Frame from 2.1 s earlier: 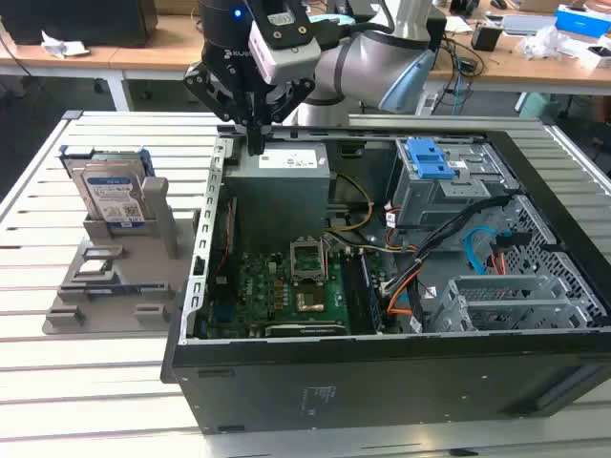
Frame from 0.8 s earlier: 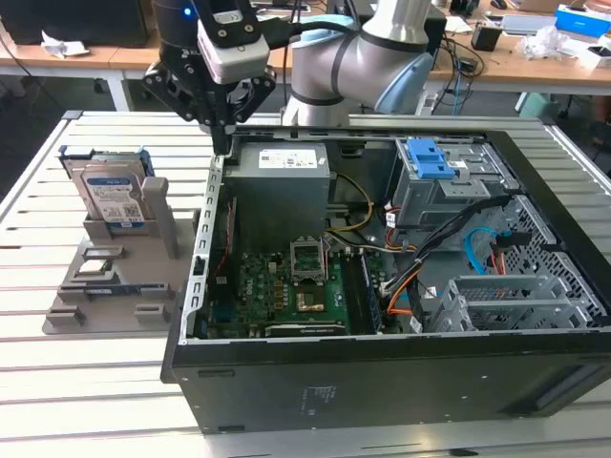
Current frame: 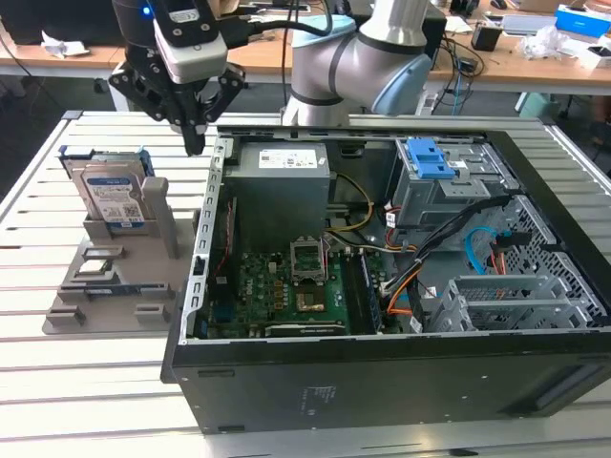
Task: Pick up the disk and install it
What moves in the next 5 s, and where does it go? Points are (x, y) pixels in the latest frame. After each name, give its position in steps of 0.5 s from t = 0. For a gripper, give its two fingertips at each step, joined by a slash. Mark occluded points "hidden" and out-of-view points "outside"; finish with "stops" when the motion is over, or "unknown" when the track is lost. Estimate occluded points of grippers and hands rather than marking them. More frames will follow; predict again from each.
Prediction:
black two-finger gripper: (190, 155)/(199, 155) (178, 155)/(187, 154) (167, 155)/(175, 154) (155, 155)/(164, 154) (146, 155)/(155, 154) (138, 155)/(146, 154) (131, 155)/(140, 154) (124, 155)/(133, 154) (117, 155)/(126, 154) (109, 155)/(117, 154) (101, 155)/(110, 154)

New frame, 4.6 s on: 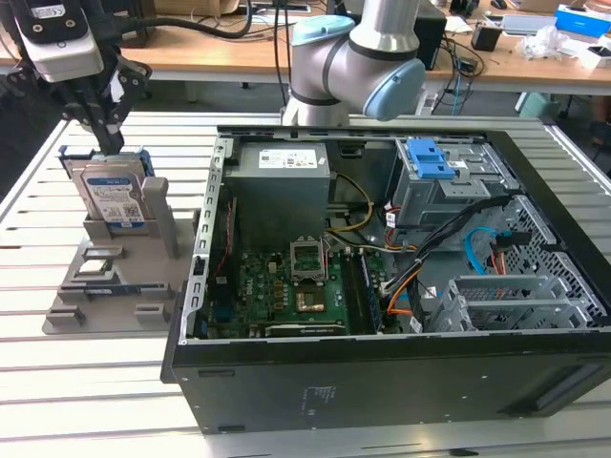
black two-finger gripper: (107, 155)/(116, 154) (100, 155)/(108, 154) (90, 155)/(98, 154) (79, 155)/(88, 154) (70, 155)/(78, 154) (59, 155)/(68, 154) (49, 154)/(58, 153) (38, 154)/(47, 153) (28, 154)/(36, 153) (18, 154)/(27, 153) (8, 154)/(15, 153)

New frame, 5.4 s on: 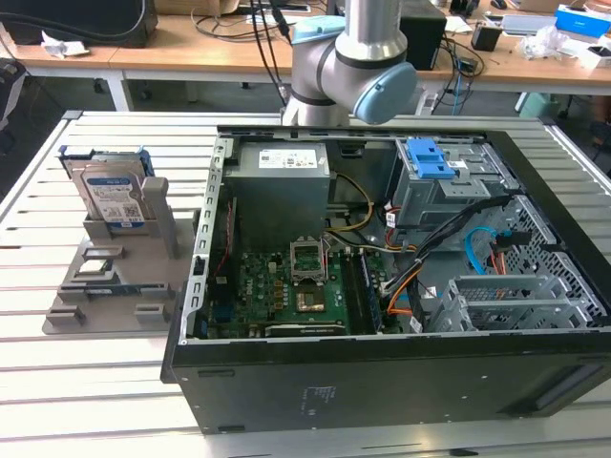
black two-finger gripper: (0, 154)/(5, 153) (1, 152)/(7, 151) (5, 150)/(12, 149) (22, 143)/(30, 142) (27, 141)/(35, 140) stops

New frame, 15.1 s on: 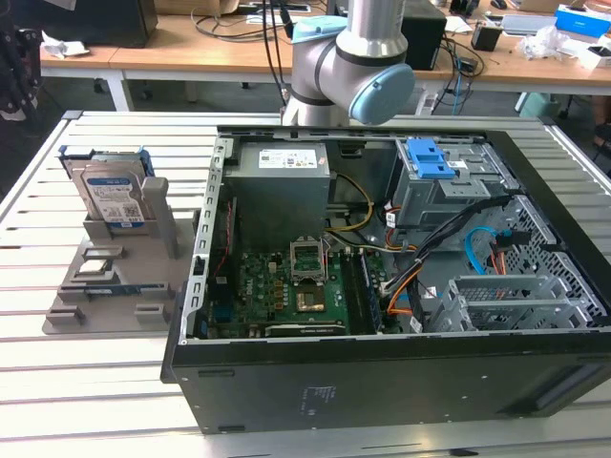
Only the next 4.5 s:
black two-finger gripper: (32, 140)/(35, 135) (29, 143)/(38, 131) (24, 147)/(41, 126) (20, 149)/(45, 119) (22, 146)/(51, 112) (31, 137)/(58, 105) (38, 132)/(63, 101) (43, 129)/(67, 98) (46, 134)/(69, 103) (48, 136)/(71, 106)

